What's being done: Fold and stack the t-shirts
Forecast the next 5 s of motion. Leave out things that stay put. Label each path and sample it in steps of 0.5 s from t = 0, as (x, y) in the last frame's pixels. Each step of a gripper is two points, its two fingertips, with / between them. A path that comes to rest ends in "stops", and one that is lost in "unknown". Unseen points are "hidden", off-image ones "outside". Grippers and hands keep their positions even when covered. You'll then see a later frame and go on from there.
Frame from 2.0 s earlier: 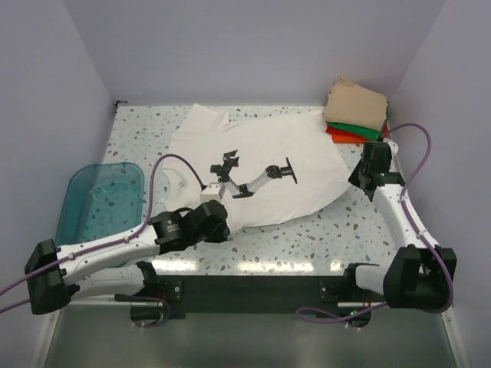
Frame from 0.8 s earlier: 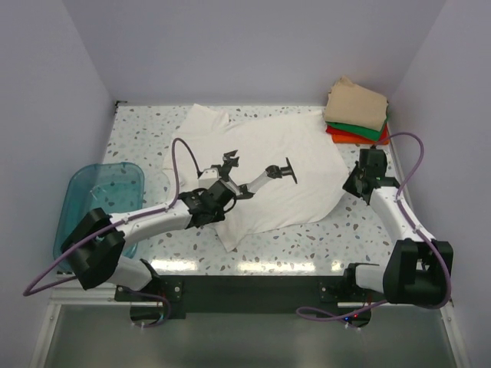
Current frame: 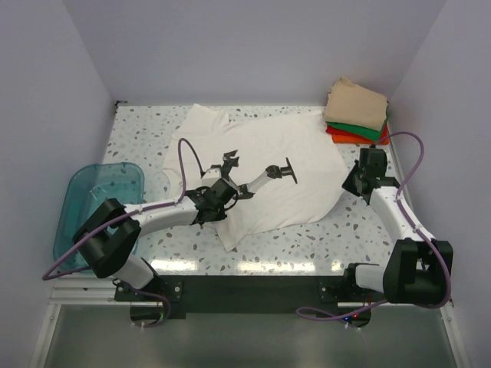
white t-shirt with black print: (252, 173) (252, 173) (252, 173) (252, 173) (252, 173) (252, 170) (251, 165) stops
robot's left gripper: (213, 213)/(218, 212) (215, 211)/(215, 211) (218, 219)/(218, 219) (217, 244)/(217, 244) (222, 229)/(222, 229) (209, 201)/(209, 201) (197, 179)/(197, 179) (192, 171)/(192, 171) (191, 171)/(191, 171) (195, 170)/(195, 170) (187, 170)/(200, 163)
robot's right gripper: (347, 186)/(347, 186) (347, 186)/(347, 186) (349, 186)/(349, 186) (356, 191)/(356, 191) (355, 189)/(355, 189) (349, 177)/(349, 177) (345, 163)/(345, 163) (344, 159)/(344, 159) (343, 157)/(343, 157) (341, 156)/(343, 158) (336, 149)/(345, 157)

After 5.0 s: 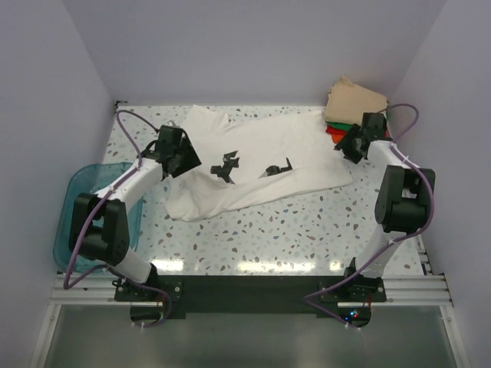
robot's left gripper: (186, 170)/(199, 163) (178, 200)/(186, 195) (178, 199)/(187, 194) (179, 202)/(186, 198) (181, 202)/(184, 201) (182, 202)/(182, 202) (182, 199)/(182, 199) (184, 199)/(189, 197) (188, 199)/(196, 195) (189, 192)/(197, 188) (186, 186)/(194, 182)
robot's right gripper: (334, 149)/(343, 156) (237, 148)/(249, 146) (203, 173)/(215, 163) (203, 180)/(210, 175) (213, 176)/(213, 176) (228, 168)/(228, 168) (236, 183)/(236, 182) (237, 192)/(237, 192) (241, 203)/(245, 201) (238, 189)/(246, 186) (231, 178)/(240, 174)

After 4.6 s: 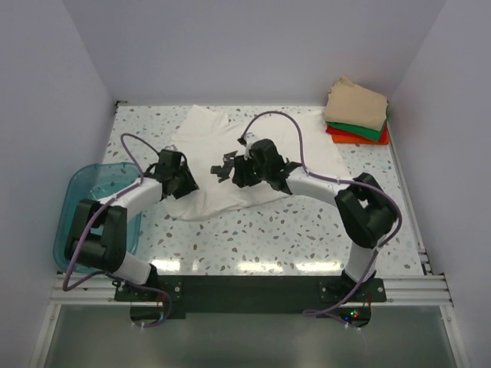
robot's left gripper: (189, 191)/(197, 187) (185, 187)/(193, 182) (183, 189)/(192, 185) (185, 199)/(193, 194) (187, 199)/(196, 194) (187, 199)/(197, 193) (189, 194)/(196, 191) (194, 192)/(202, 189) (197, 196)/(205, 194) (196, 196)/(205, 194) (190, 190)/(200, 185)
robot's right gripper: (233, 181)/(242, 178) (232, 179)/(240, 175) (232, 178)/(237, 176) (236, 181)/(236, 181) (243, 187)/(243, 187) (244, 215)/(244, 215) (246, 207)/(246, 207) (253, 206)/(253, 206) (256, 204)/(256, 204) (252, 196)/(252, 196) (236, 169)/(236, 169)

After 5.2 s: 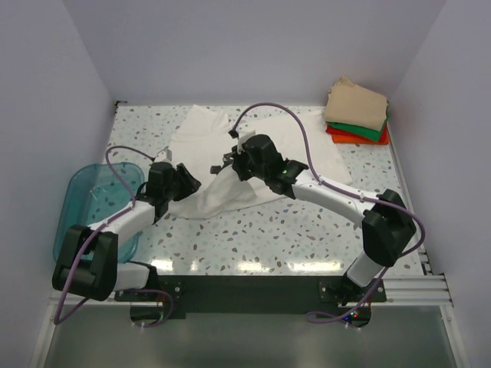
robot's left gripper: (189, 188)/(199, 183) (186, 196)/(197, 190) (186, 202)/(191, 200) (180, 207)/(181, 207) (178, 207)/(186, 203) (183, 204)/(188, 202) (185, 205)/(186, 205) (179, 205)/(179, 205) (175, 214)/(175, 214) (173, 218)/(173, 218) (173, 205)/(181, 198)
robot's right gripper: (234, 166)/(234, 166) (221, 151)/(221, 151) (216, 149)/(216, 149) (212, 147)/(212, 147) (211, 147)/(211, 147) (211, 148)/(211, 148) (211, 147)/(211, 147) (211, 148)/(211, 148) (204, 147)/(205, 147) (195, 157)/(200, 152) (235, 141)/(252, 137)

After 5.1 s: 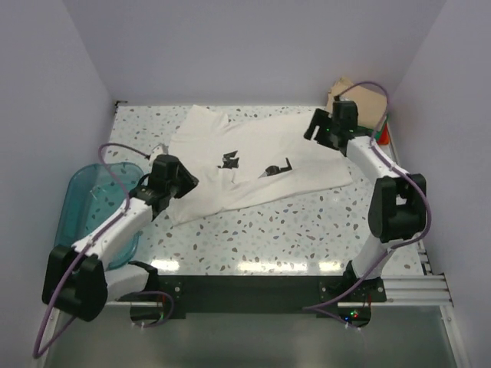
white t-shirt with black print: (249, 163) (249, 163) (248, 168) (247, 181) (247, 189) stops
robot's left gripper: (190, 185)/(197, 180) (212, 186)/(215, 184) (206, 194)/(209, 192) (197, 214)/(200, 211) (186, 169)/(195, 163) (193, 129)/(204, 127) (192, 125)/(205, 124) (203, 125)/(203, 125) (202, 120)/(202, 120) (201, 116)/(201, 116) (198, 113)/(198, 113)
robot's right gripper: (303, 136)/(321, 143) (315, 164)/(330, 174) (321, 173)/(333, 186) (332, 208)/(343, 223) (327, 173)/(342, 185) (319, 135)/(333, 142) (318, 130)/(331, 136) (317, 133)/(330, 138) (323, 139)/(334, 142) (327, 145)/(331, 146) (331, 147)/(331, 147)

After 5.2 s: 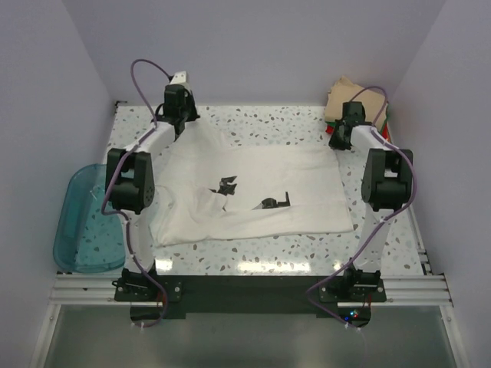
white t-shirt with black print: (247, 188) (248, 189) (250, 201) (251, 205) stops
robot's left gripper: (195, 110)/(195, 110) (186, 123)/(186, 123) (178, 158)/(178, 158) (175, 178)/(175, 178) (175, 194)/(175, 194) (175, 203)/(175, 203) (178, 214)/(178, 214) (177, 213)/(180, 210) (181, 200)/(184, 198) (182, 199)/(185, 197) (189, 194)/(191, 193)
robot's right gripper: (333, 147)/(334, 147) (340, 151)/(340, 151) (344, 166)/(344, 166) (344, 181)/(344, 181) (343, 190)/(343, 190) (345, 191)/(345, 191) (344, 191)/(346, 192) (340, 181)/(349, 187) (317, 190)/(326, 195) (327, 194)/(336, 200) (315, 184)/(324, 188)

